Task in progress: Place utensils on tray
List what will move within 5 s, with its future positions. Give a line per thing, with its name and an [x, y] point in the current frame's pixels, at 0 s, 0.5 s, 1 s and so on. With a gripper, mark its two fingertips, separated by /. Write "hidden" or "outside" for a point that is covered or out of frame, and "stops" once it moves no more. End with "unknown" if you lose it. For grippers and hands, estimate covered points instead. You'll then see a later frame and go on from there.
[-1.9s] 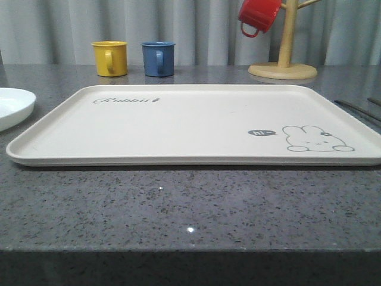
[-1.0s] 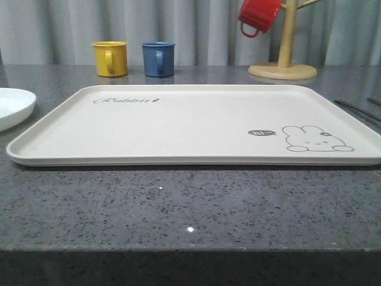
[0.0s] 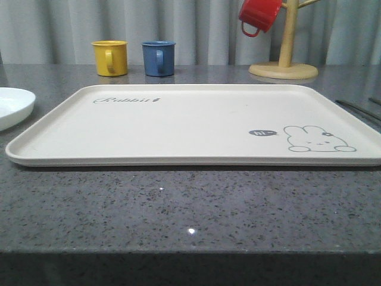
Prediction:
white plate: [14, 108] [14, 108] [14, 108] [14, 108] [14, 108] [14, 108] [5, 97] [48, 28] [109, 78] [131, 109] [132, 113]
left gripper: outside outside outside outside outside outside outside [83, 5]/[91, 10] [137, 76]/[147, 82] [156, 110]/[179, 119] [151, 60]/[175, 64]

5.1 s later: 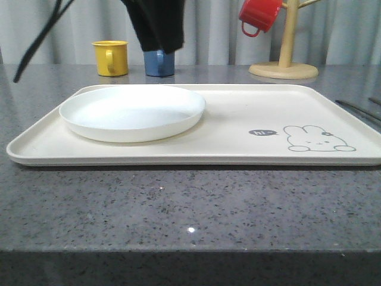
right gripper: outside outside outside outside outside outside outside outside [361, 97]/[380, 99] [363, 100]/[380, 103] [367, 106]/[378, 109]

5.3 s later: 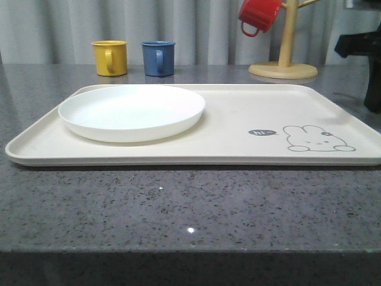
metal fork: [361, 101] [303, 83] [261, 104] [235, 125] stops
pair of metal chopsticks: [376, 101] [376, 101] [376, 101] [376, 101] [376, 101] [376, 101] [376, 101] [376, 101] [376, 101] hidden [337, 71]
right gripper: [369, 109]/[377, 113] [288, 83]/[297, 84] [245, 99]/[254, 100] [222, 118]/[233, 120] [224, 110]/[245, 112] [246, 77]/[268, 80] outside outside outside outside [324, 69]/[337, 71]

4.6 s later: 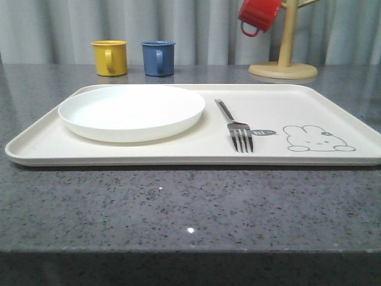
pair of metal chopsticks: hidden [337, 72] [290, 110] [287, 126] stops
metal spoon: hidden hidden hidden hidden hidden hidden hidden hidden hidden [360, 60] [345, 94]
right gripper: outside [324, 69]/[337, 71] [281, 109]/[294, 111] [278, 124]/[291, 125] [271, 104]/[307, 106] outside outside outside outside [345, 57]/[355, 60] [327, 87]/[337, 89]

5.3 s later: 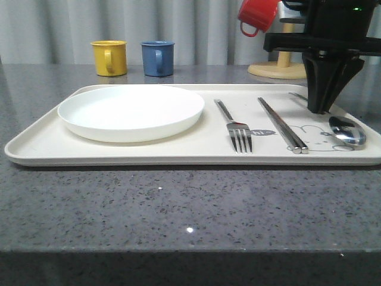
right gripper: [313, 111]/[323, 113] [312, 116]/[322, 117] [324, 52]/[341, 54] outside outside outside outside outside outside outside outside

